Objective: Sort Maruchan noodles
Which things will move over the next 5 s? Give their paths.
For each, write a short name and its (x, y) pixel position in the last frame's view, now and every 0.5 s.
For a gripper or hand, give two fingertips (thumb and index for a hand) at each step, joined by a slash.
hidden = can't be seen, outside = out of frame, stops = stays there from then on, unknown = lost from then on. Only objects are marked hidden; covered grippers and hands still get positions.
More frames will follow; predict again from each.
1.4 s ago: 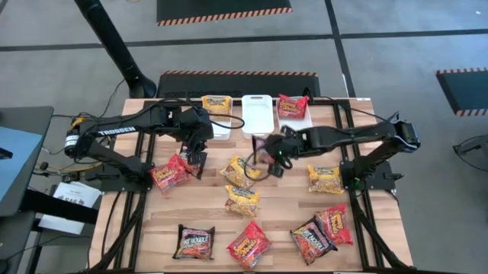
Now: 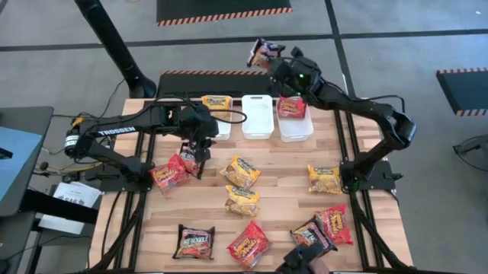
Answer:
black noodle packet: (265, 54) (259, 76) (256, 92) (257, 99) (257, 102) stops
hand on the right: (307, 271)/(313, 260) (290, 271)/(295, 259) (280, 271)/(285, 258) (280, 272)/(286, 258) (281, 272)/(287, 260) (281, 272)/(287, 266) outside outside outside outside outside
robot's left gripper: (216, 137)/(216, 142) (215, 131)/(216, 136) (214, 132)/(215, 137) (214, 132)/(215, 137) (210, 134)/(211, 139) (210, 134)/(211, 139) (204, 137)/(206, 141) (203, 141)/(204, 146) (202, 143)/(204, 148) (214, 158)/(214, 162) (223, 158)/(222, 163)
robot's right gripper: (266, 59)/(266, 59) (253, 83)/(253, 83) (255, 96)/(255, 96) (255, 101)/(256, 98) (255, 103)/(257, 96) (259, 108)/(260, 101) (270, 105)/(273, 98) (277, 120)/(280, 113) (282, 141)/(286, 134) (282, 158)/(285, 151) (282, 163)/(285, 155)

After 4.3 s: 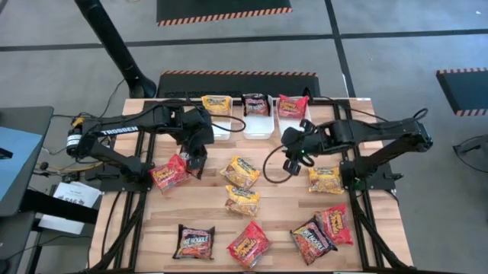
yellow noodle packet: (240, 172) (240, 172) (240, 172) (240, 172) (240, 172) (243, 173) (248, 174) (249, 174) (236, 169) (233, 164) (227, 140)
robot's left gripper: (207, 153)/(208, 158) (219, 161)/(219, 166) (229, 159)/(227, 164) (231, 160)/(229, 164) (241, 165)/(239, 170) (242, 170)/(240, 174) (241, 170)/(239, 174) (239, 174)/(239, 174) (233, 167)/(233, 167) (231, 161)/(231, 161) (226, 140)/(226, 140)
robot's right gripper: (281, 153)/(285, 145) (282, 162)/(285, 154) stops

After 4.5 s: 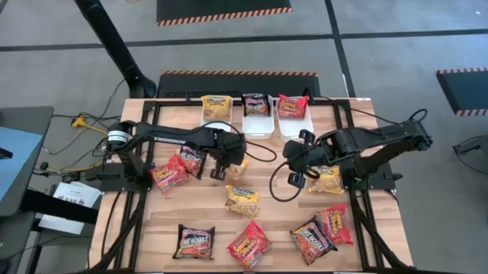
yellow noodle packet: (233, 164) (227, 140) (222, 115) (218, 103) (218, 106) (217, 111) (217, 120) stops
robot's left gripper: (231, 161)/(231, 161) (226, 140)/(226, 140) (219, 103)/(219, 103) (216, 96)/(216, 96) (216, 100)/(216, 100) (215, 101)/(217, 105) (218, 110)/(219, 114) (214, 139)/(215, 143) (211, 153)/(212, 158) (212, 162)/(212, 167) (213, 162)/(214, 167)
robot's right gripper: (284, 164)/(285, 158) (284, 164)/(285, 158) (284, 164)/(285, 158) (284, 164)/(285, 158) (284, 164)/(285, 158) (284, 164)/(285, 158) (284, 164)/(286, 158) (285, 173)/(288, 164) (301, 199)/(306, 190) (313, 221)/(320, 213) (319, 236)/(327, 228)

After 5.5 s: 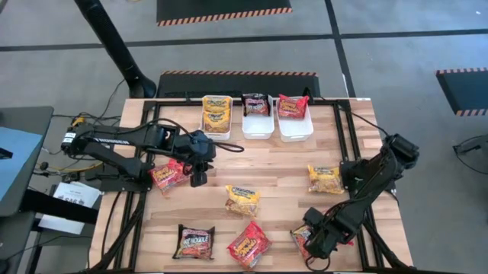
black noodle packet: (313, 240) (312, 242) (312, 242) (310, 225) (295, 193) (275, 144) (268, 126) (261, 109) (258, 102) stops
robot's left gripper: (213, 162)/(214, 167) (213, 162)/(213, 167) (213, 162)/(213, 167) (213, 162)/(214, 167) (211, 159)/(211, 164) (202, 154)/(202, 159) (199, 153)/(199, 158) (199, 140)/(199, 145) stops
robot's right gripper: (315, 242)/(322, 234) (310, 245)/(317, 237) (312, 241)/(312, 241) (310, 227)/(310, 227) (299, 193)/(299, 193) (280, 143)/(280, 143) (262, 105)/(262, 104) (262, 92)/(262, 92) (260, 100)/(260, 100) (261, 102)/(261, 102) (263, 99)/(263, 98)

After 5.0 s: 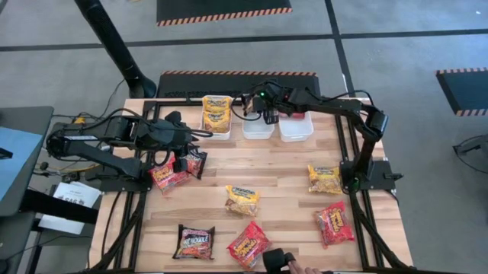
black noodle packet: (257, 104) (257, 108) (257, 114) stops
robot's left gripper: (199, 140)/(200, 145) (199, 140)/(199, 145) (198, 140)/(199, 146) (195, 142)/(196, 147) (189, 143)/(190, 148) (175, 144)/(178, 152) (170, 153)/(174, 160) (165, 168)/(169, 175) (170, 170)/(176, 178) (169, 170)/(173, 176) (174, 175)/(174, 175)
robot's right gripper: (263, 99)/(263, 98) (262, 101)/(262, 97) (260, 103)/(260, 99) (265, 115)/(265, 111) (263, 144)/(263, 139) (265, 166)/(265, 156) (272, 185)/(273, 173) (272, 190)/(273, 178) (271, 190)/(272, 179) (269, 191)/(270, 180) (266, 188)/(268, 177)

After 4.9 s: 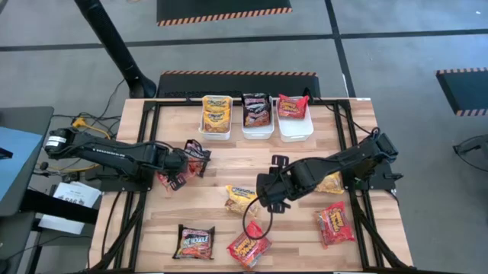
red noodle packet: (176, 173) (183, 176) (190, 180) (197, 183) (198, 183) (199, 182) (201, 182) (208, 184) (208, 189) (211, 187) (218, 179)
robot's left gripper: (173, 175)/(173, 175) (182, 182)/(182, 182) (193, 186)/(193, 186) (195, 187)/(195, 187) (200, 174)/(202, 182) (199, 177)/(201, 185) (199, 183)/(202, 192) (203, 186)/(204, 189) (208, 195)/(208, 195) (211, 192)/(211, 192) (218, 186)/(218, 186)
robot's right gripper: (267, 189)/(268, 178) (265, 183)/(267, 172) (263, 186)/(264, 175) (262, 186)/(262, 175) (263, 186)/(263, 175) (264, 187)/(265, 175) (264, 187)/(264, 175) (263, 186)/(264, 176) (262, 185)/(262, 176) (257, 179)/(258, 170) (255, 175)/(255, 166)

